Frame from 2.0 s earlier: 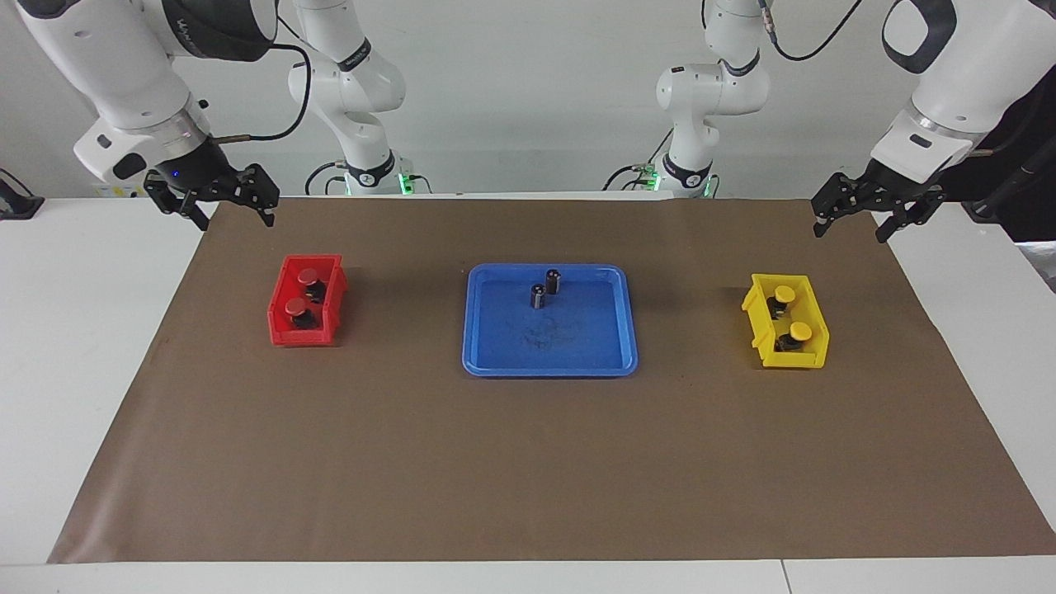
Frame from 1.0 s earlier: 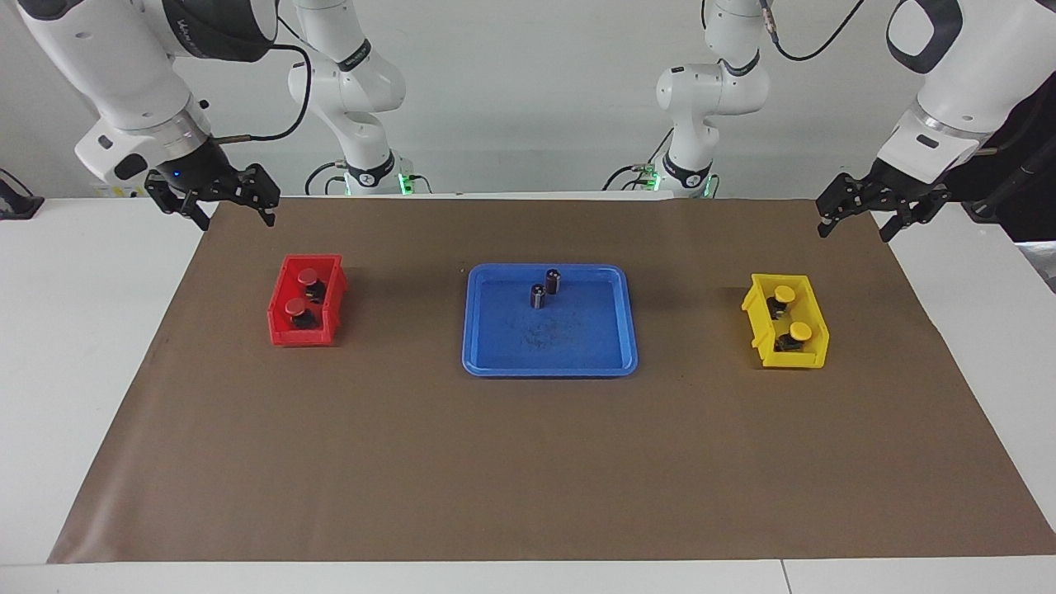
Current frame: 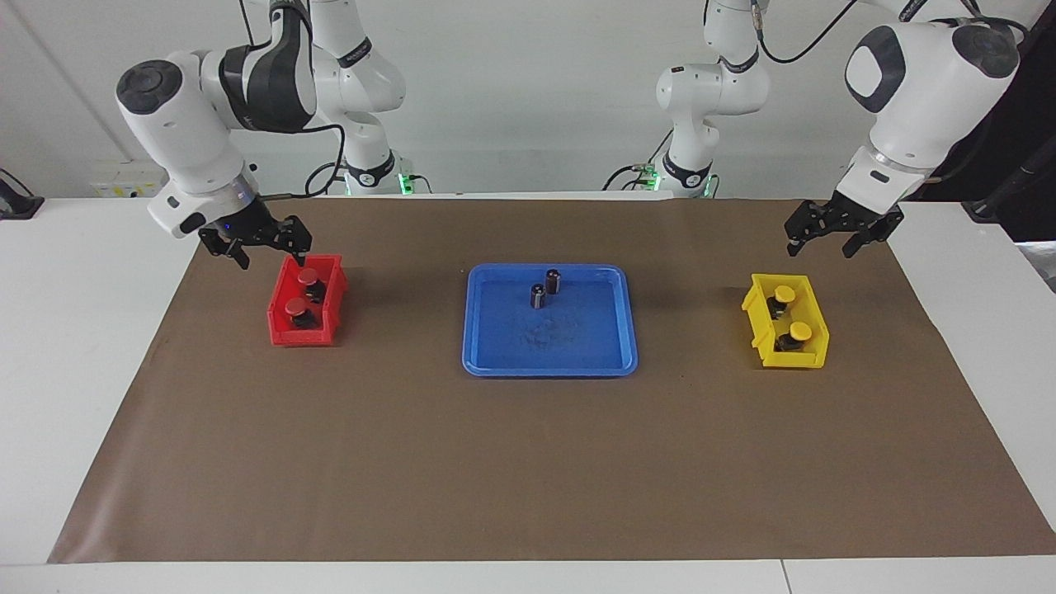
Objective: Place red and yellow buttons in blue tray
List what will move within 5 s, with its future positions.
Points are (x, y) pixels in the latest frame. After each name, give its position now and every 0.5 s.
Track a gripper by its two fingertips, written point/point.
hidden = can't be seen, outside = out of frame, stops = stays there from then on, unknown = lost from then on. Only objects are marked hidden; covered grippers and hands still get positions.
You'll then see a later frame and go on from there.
red push button: (300, 312) (300, 312) (300, 312) (300, 312) (300, 312) (301, 311) (308, 303) (463, 311) (523, 326) (534, 331) (533, 333)
yellow push button: (794, 337) (794, 337) (794, 337) (794, 337) (794, 337) (796, 336) (813, 328) (730, 312) (665, 310) (641, 313) (637, 315)
robot's left gripper: (797, 251)/(849, 252) (789, 277)/(832, 277) (796, 311)/(833, 310) (798, 334)/(833, 332) (789, 334)/(823, 332) (790, 336)/(813, 334) (809, 325)/(829, 324) (729, 306)/(751, 304) (650, 305)/(671, 303) (631, 310)/(651, 309) (631, 311)/(651, 310)
robot's right gripper: (246, 264)/(299, 262) (268, 298)/(309, 298) (273, 303)/(308, 303) (281, 307)/(310, 307) (286, 310)/(314, 309) (289, 310)/(309, 310) (289, 295)/(312, 294) (458, 307)/(481, 306) (520, 325)/(541, 325) (527, 328)/(547, 327) (517, 330)/(550, 330)

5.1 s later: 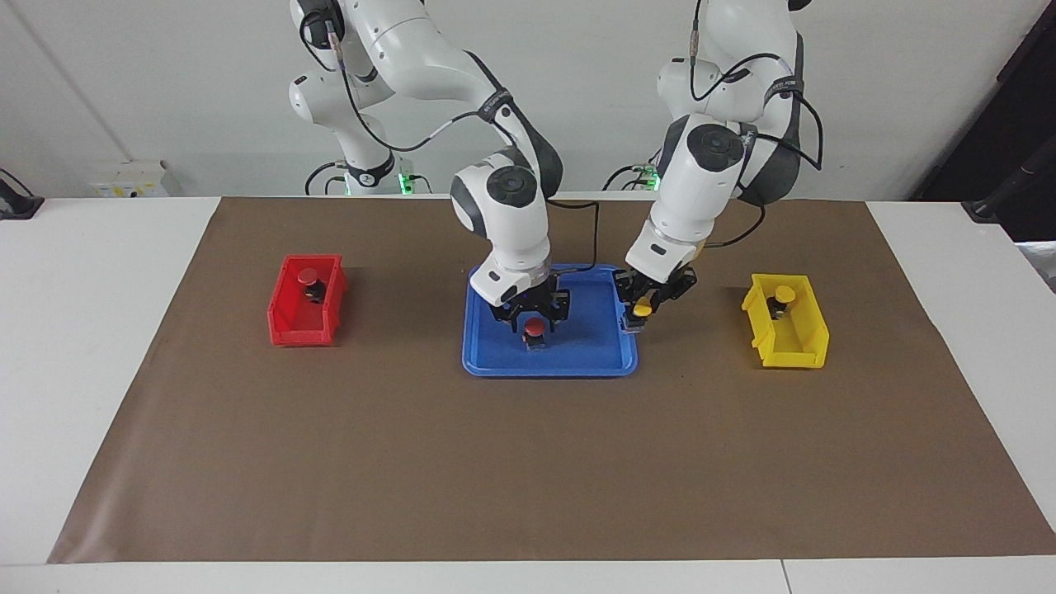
red push button: (312, 284) (312, 284) (312, 284) (312, 284) (312, 284) (312, 284) (312, 284) (311, 283) (344, 289) (428, 305) (483, 321)
yellow push button: (637, 315) (599, 322) (573, 330) stops
robot's left gripper: (630, 312)/(651, 310) (592, 318)/(612, 317) (564, 327)/(584, 326) (568, 327)/(587, 327) (562, 326)/(596, 325) (612, 304)/(660, 302) (677, 311)/(725, 312) (765, 318)/(813, 321) (780, 310)/(824, 309) (770, 295)/(809, 295) (785, 294)/(820, 292)
robot's right gripper: (516, 330)/(550, 330) (391, 306)/(433, 305) (276, 263)/(316, 259) (278, 274)/(313, 271) (286, 281)/(317, 278) (291, 282)/(319, 279) (295, 281)/(321, 279) (300, 281)/(319, 279) (306, 277)/(328, 274) (438, 303)/(461, 300) (470, 316)/(492, 313)

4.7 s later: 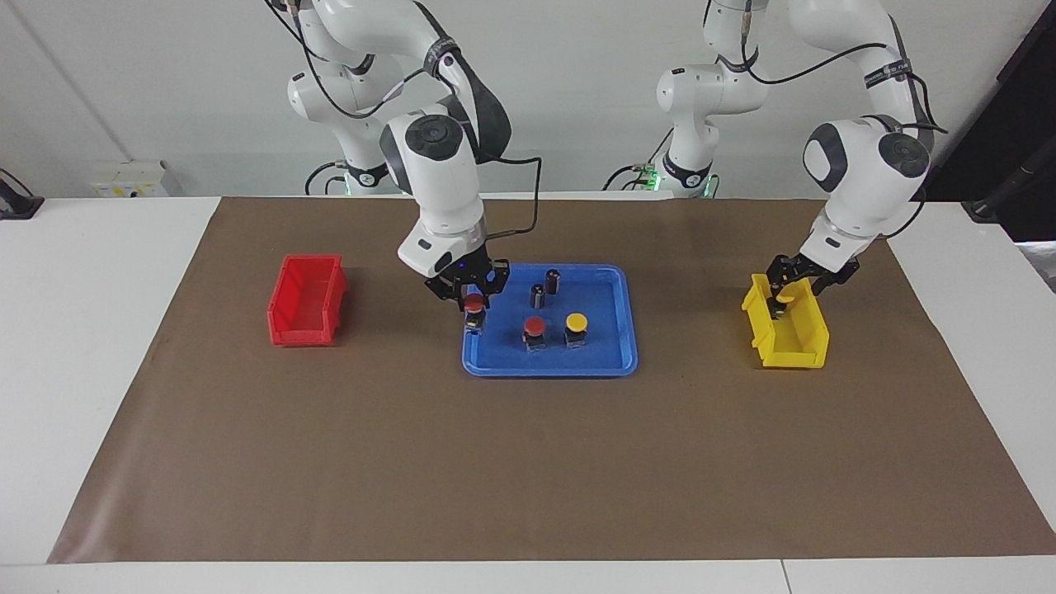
red push button: (474, 314) (492, 327) stops
yellow push button: (780, 302) (780, 302) (780, 302) (780, 302) (777, 302) (740, 299) (688, 301) (620, 313) (612, 324) (610, 332) (610, 333)
robot's left gripper: (776, 294)/(814, 293) (781, 294)/(816, 294) (773, 296)/(804, 295) (773, 296)/(803, 296) (779, 298)/(798, 298) (798, 287)/(819, 286) (662, 295)/(683, 294) (606, 310)/(627, 310) (604, 319)/(624, 319) (604, 328)/(624, 327) (600, 328)/(632, 327)
robot's right gripper: (463, 308)/(484, 306) (481, 321)/(501, 318) (481, 320)/(501, 318) (471, 321)/(507, 317) (359, 289)/(414, 289) (222, 218)/(283, 221) (187, 208)/(246, 209) stops

